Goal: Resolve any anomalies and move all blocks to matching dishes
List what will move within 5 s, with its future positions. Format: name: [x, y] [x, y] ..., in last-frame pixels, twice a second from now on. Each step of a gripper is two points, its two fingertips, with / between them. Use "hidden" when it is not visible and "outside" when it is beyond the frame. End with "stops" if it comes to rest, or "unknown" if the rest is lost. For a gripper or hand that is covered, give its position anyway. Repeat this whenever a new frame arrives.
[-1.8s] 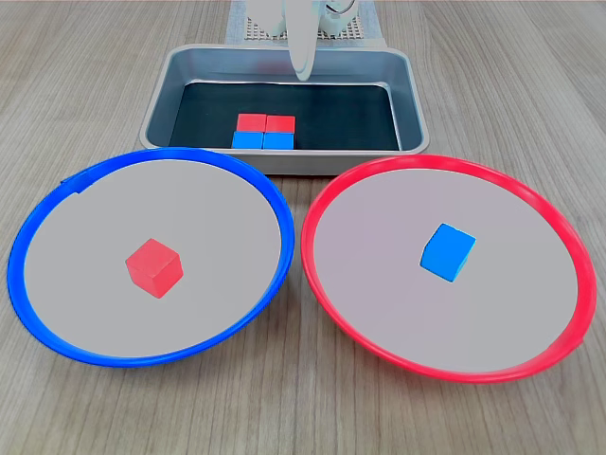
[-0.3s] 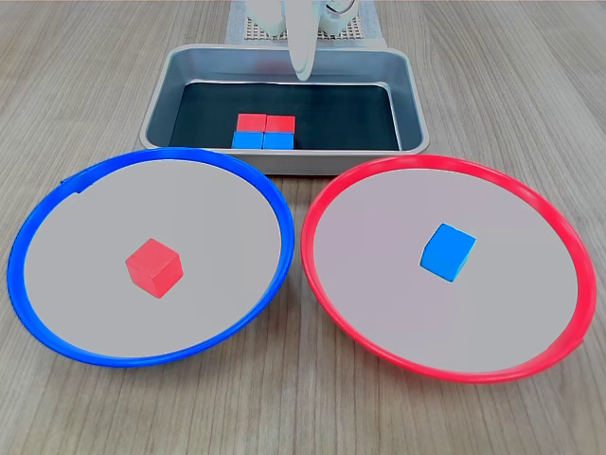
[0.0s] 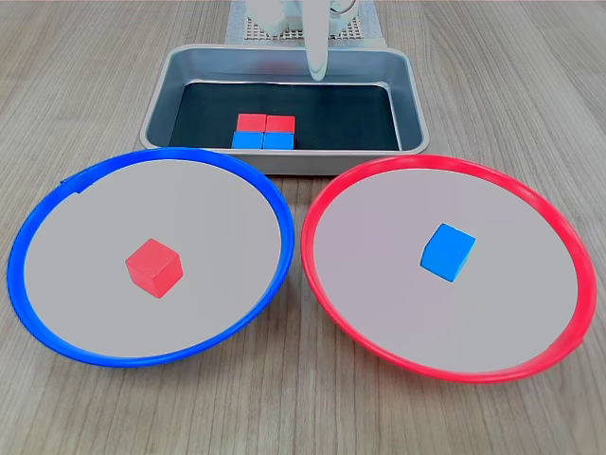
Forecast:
red cube: [251, 127] [251, 127] [251, 127] [269, 129] [288, 131] [286, 130] [284, 128] [283, 127] [299, 125] [372, 151] [422, 284]
red cube: [280, 129] [280, 129] [280, 129] [298, 127] [315, 124] stops
blue cube: [248, 145] [248, 145] [248, 145] [277, 145] [306, 144] [308, 144] [309, 143] [319, 143] [329, 142] stops
blue cube: [278, 146] [278, 146] [278, 146] [307, 144] [336, 142] [338, 142] [340, 142] [350, 142] [360, 142] stops
white gripper: [318, 79]/[317, 72] [236, 64]/[234, 58] [208, 120]/[212, 122] [236, 131]/[242, 132] [263, 141]/[272, 141] [255, 139]/[276, 144] [247, 137]/[281, 147] [257, 130]/[289, 146] [283, 122]/[312, 143] [352, 144]/[391, 172] [399, 256]/[452, 288]

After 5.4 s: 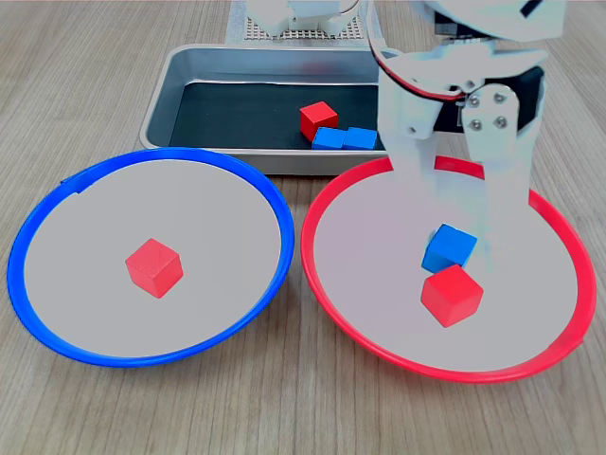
red cube: [154, 268] [154, 268] [154, 268] [154, 268] [154, 268] [154, 268] [154, 268] [155, 269] [158, 273] [164, 266] [185, 240]
blue cube: [449, 252] [428, 265] [383, 292] [401, 298] [401, 298] [381, 257] [314, 198] [160, 208] [161, 237] [165, 238] [178, 236]
white gripper: [425, 243]/[503, 272] [417, 235]/[468, 258] [398, 214]/[423, 230] [372, 209]/[432, 237] [385, 274]/[447, 311] [363, 240]/[402, 269] [301, 180]/[328, 203] [150, 196]/[164, 216] [124, 229]/[156, 254] [134, 257]/[164, 289] [161, 231]/[193, 267]

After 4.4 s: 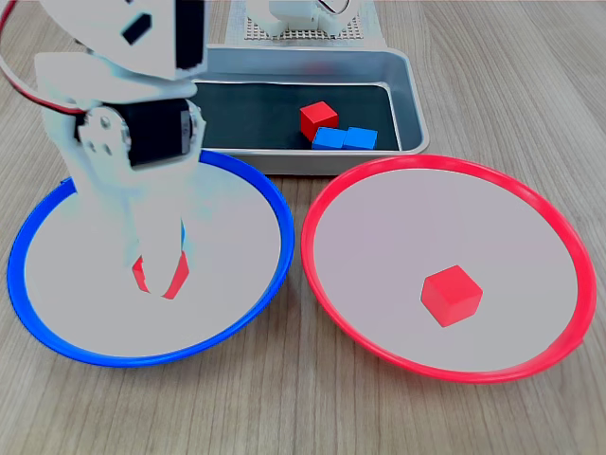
red cube: [452, 296] [452, 296] [452, 296] [452, 297] [454, 300] [465, 313] stops
red cube: [160, 271] [181, 246] [202, 220] [275, 220] [427, 258] [432, 256] stops
blue cube: [329, 142] [329, 142] [329, 142] [329, 142] [329, 142] [329, 142] [329, 142] [324, 143] [317, 145] stops
blue cube: [360, 142] [360, 142] [360, 142] [360, 142] hidden [360, 142] [360, 142] [360, 143] [361, 143] [305, 185] [235, 238]
blue cube: [162, 239] [175, 237] [188, 234] [195, 234] stops
white gripper: [129, 263]/[158, 294] [156, 236]/[187, 272] [183, 210]/[216, 249] [247, 202]/[289, 240] [368, 220]/[430, 248] [330, 141]/[392, 162] [326, 109]/[378, 124] [341, 127]/[394, 139] [339, 144]/[393, 153] [281, 177]/[320, 192] [208, 215]/[230, 238]

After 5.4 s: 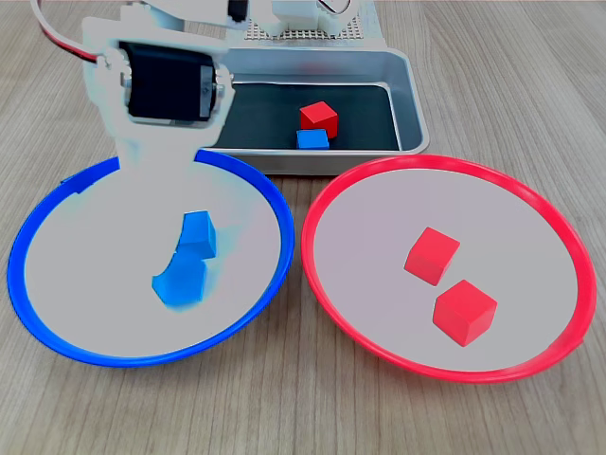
blue cube: [312, 143] [312, 143] [312, 143] [313, 140] [319, 126] [324, 112] [260, 110] [197, 170] [167, 264] [154, 302] [154, 302]
blue cube: [179, 280] [189, 287] [189, 287] [189, 287] [189, 287] [189, 287] [189, 287] [192, 285] [197, 282] stops
white gripper: [150, 245]/[157, 275] [187, 158]/[202, 175] [274, 111]/[315, 121] [295, 130]/[346, 137] [300, 122]/[346, 131] [305, 113]/[345, 124] [250, 115]/[263, 128] [184, 146]/[180, 163] [138, 194]/[134, 212] [179, 178]/[187, 199] [279, 118]/[306, 144]

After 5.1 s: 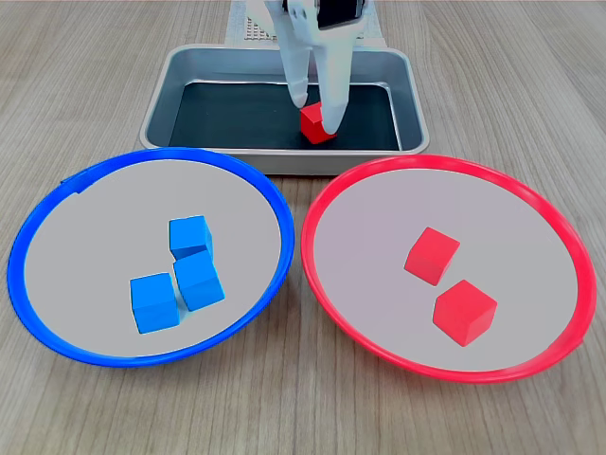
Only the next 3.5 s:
red cube: [465, 313] [465, 313] [465, 313] [465, 313] [474, 299] [483, 285] stops
red cube: [318, 122] [314, 126] [339, 179] [365, 232] [400, 264] [435, 295] stops
white gripper: [299, 106]/[329, 133] [309, 114]/[329, 137] [335, 166]/[354, 192] [361, 218]/[380, 246] [333, 133]/[342, 143] [305, 48]/[305, 40] [305, 74]/[304, 67] [305, 79]/[304, 72]

